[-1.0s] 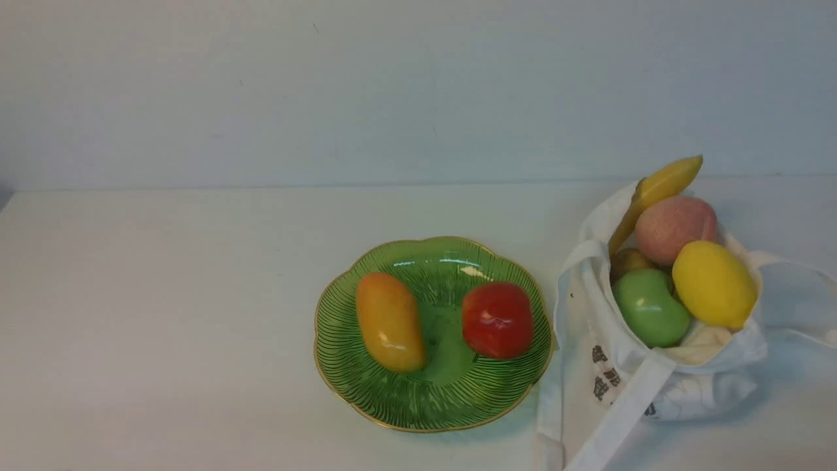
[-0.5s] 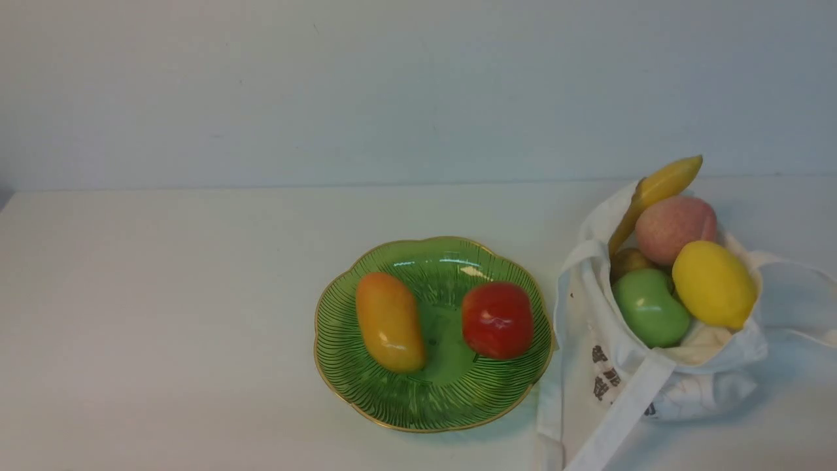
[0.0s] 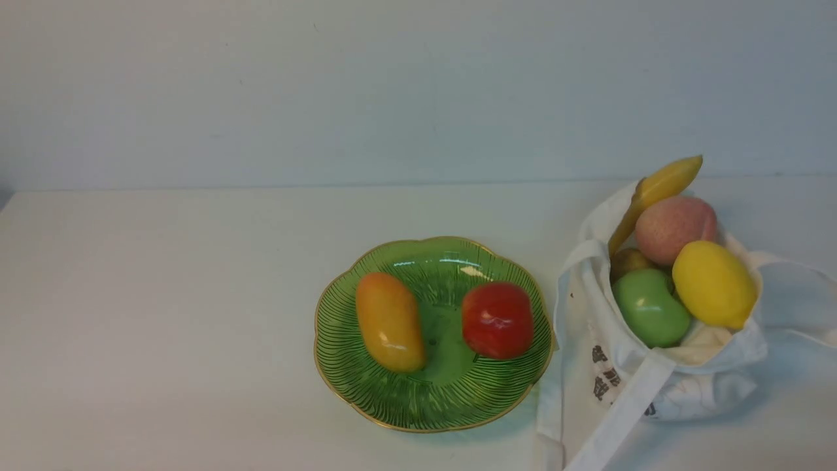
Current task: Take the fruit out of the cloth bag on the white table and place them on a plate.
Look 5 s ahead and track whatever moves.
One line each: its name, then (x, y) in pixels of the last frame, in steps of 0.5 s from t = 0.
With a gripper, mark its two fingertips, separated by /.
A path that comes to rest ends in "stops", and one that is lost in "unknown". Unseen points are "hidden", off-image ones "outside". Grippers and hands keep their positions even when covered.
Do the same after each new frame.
yellow banana: (647, 213) (647, 213) (647, 213) (647, 213) (647, 213) (647, 213) (647, 213) (647, 213) (647, 215) (651, 200) (690, 138)
robot's right gripper: outside outside outside outside outside (763, 209)/(780, 210) (670, 129)/(716, 144) (665, 145)/(710, 162) (665, 154)/(704, 169) (684, 138)/(702, 144) (746, 45)/(768, 51)

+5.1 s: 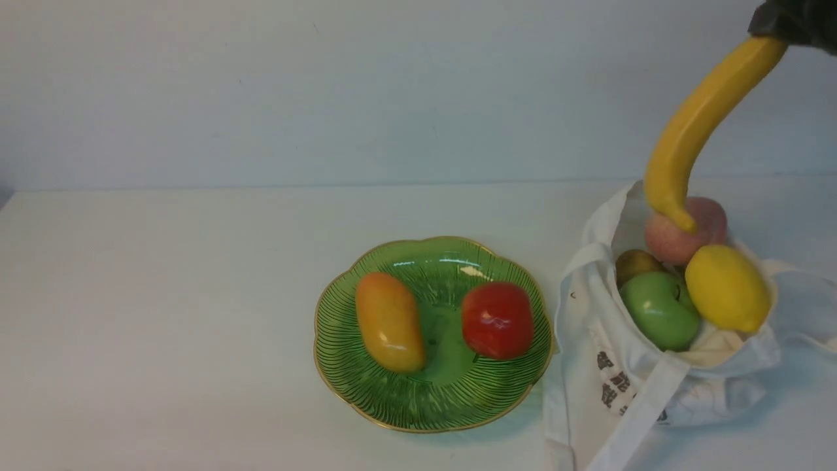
yellow banana: (700, 124) (519, 280) (453, 323) (416, 346) stops
orange mango: (390, 322) (390, 322) (375, 320) stops
robot's right gripper: (765, 18)/(787, 25) (537, 151)/(557, 152) (426, 220)/(468, 214) (501, 150)/(546, 126) outside (822, 323)/(822, 323) (819, 337)/(819, 337) outside outside stops

